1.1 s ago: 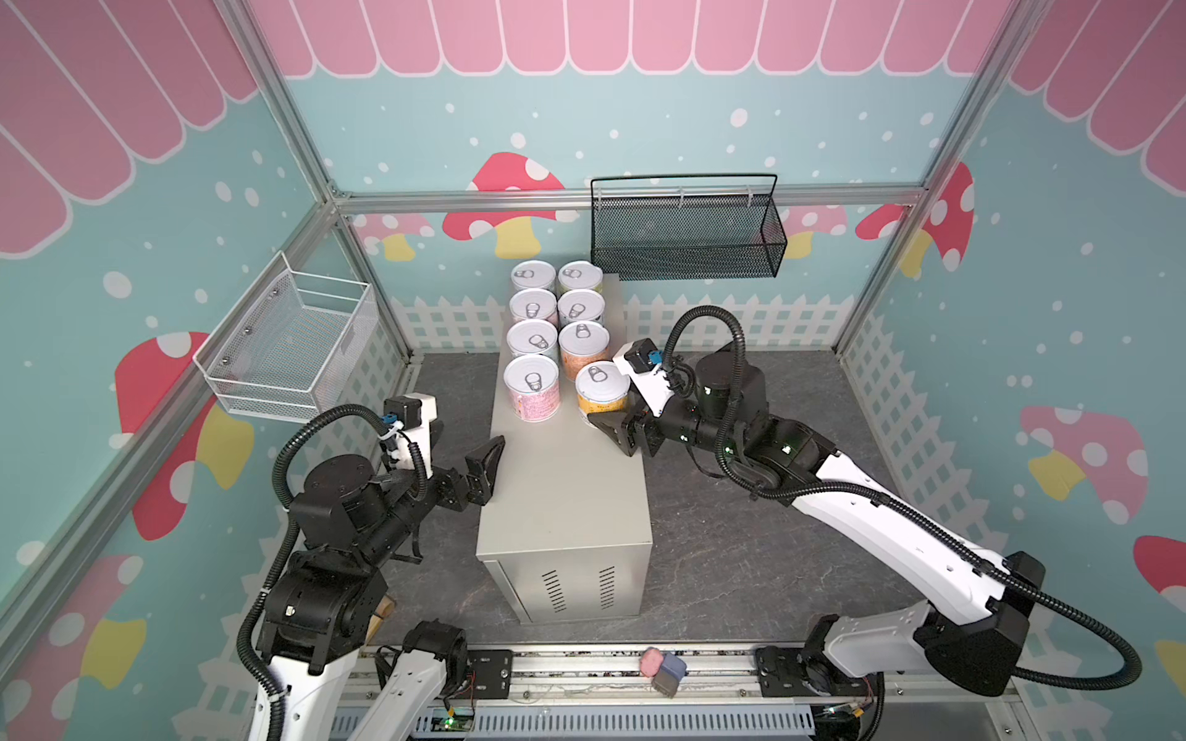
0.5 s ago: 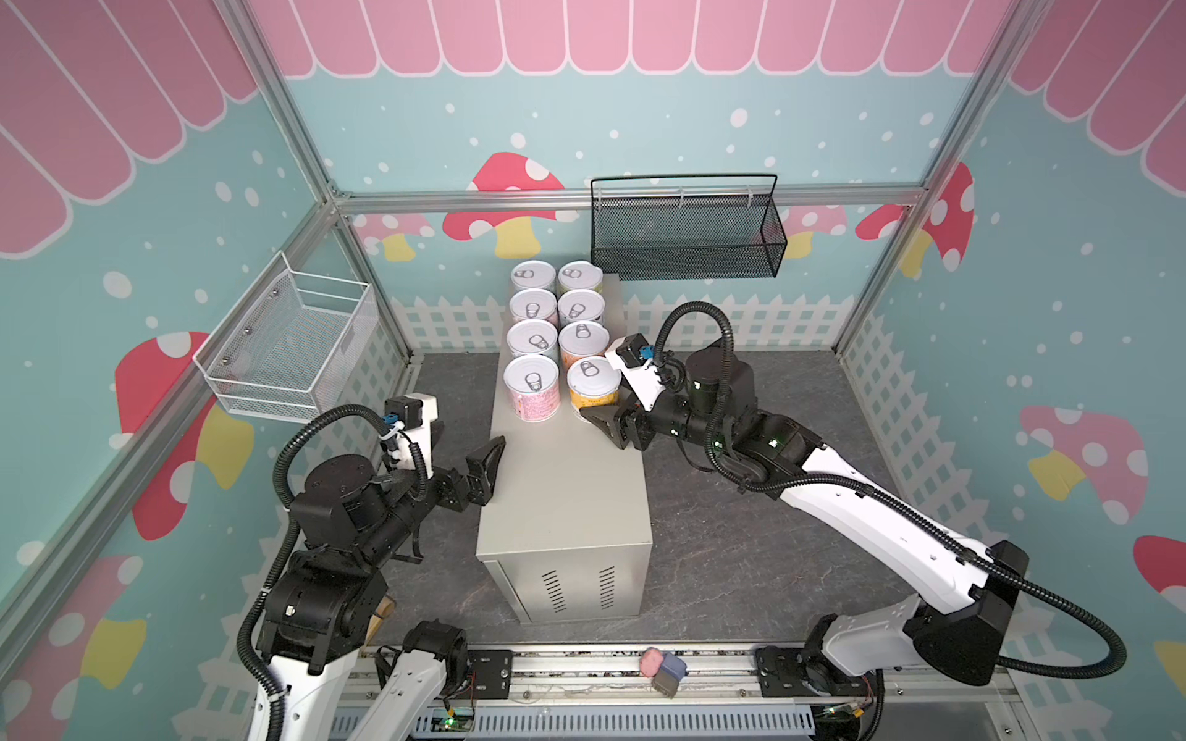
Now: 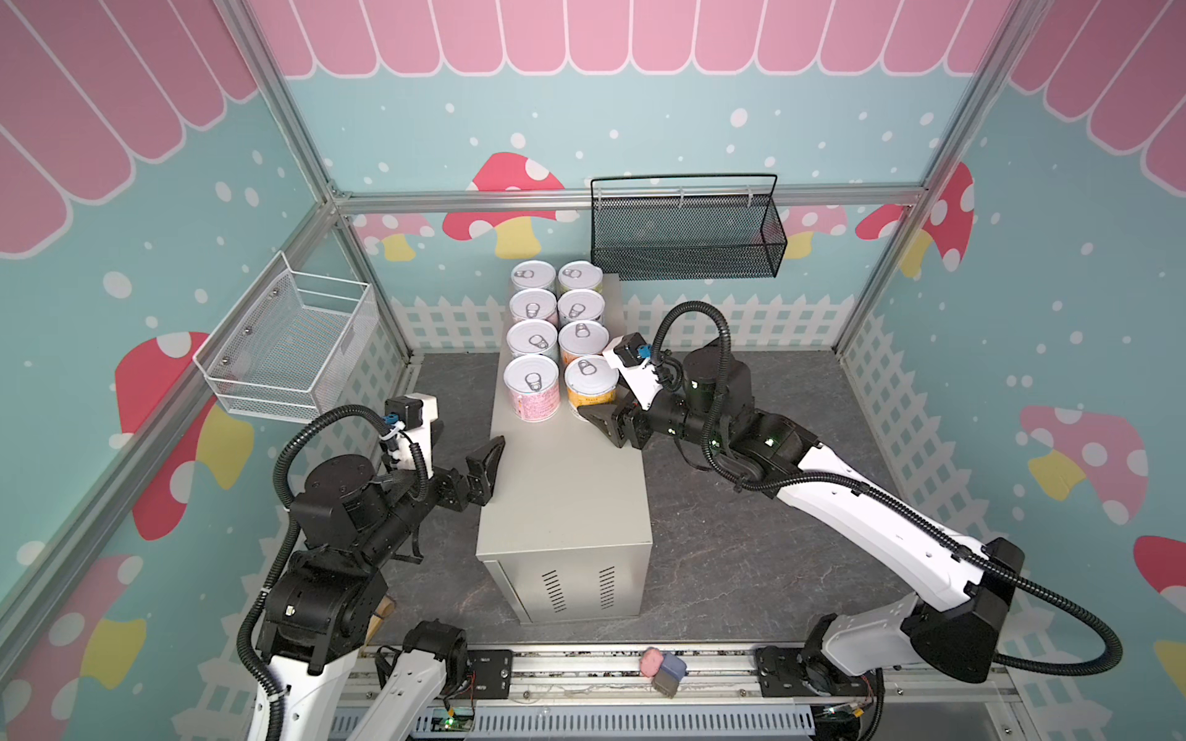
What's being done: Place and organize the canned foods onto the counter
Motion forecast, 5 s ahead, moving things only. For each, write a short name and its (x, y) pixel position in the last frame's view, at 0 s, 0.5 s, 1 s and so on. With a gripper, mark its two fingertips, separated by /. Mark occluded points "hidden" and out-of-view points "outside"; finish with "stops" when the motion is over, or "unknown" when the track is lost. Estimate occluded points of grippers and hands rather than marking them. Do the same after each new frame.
robot's left gripper: (444, 424)/(503, 440) (445, 424)/(503, 440) (445, 424)/(503, 440) (446, 424)/(504, 441) (444, 426)/(503, 441) (407, 427)/(472, 426) (413, 454)/(471, 444) (422, 471)/(472, 457) (440, 454)/(486, 443) (453, 447)/(500, 441) (449, 439)/(497, 432)
robot's right gripper: (581, 408)/(607, 376) (578, 409)/(603, 377) (577, 408)/(603, 376) (575, 411)/(606, 373) (619, 394)/(664, 355) (712, 396)/(765, 380) (734, 445)/(783, 435) (745, 459)/(792, 453) (773, 447)/(824, 450) stops

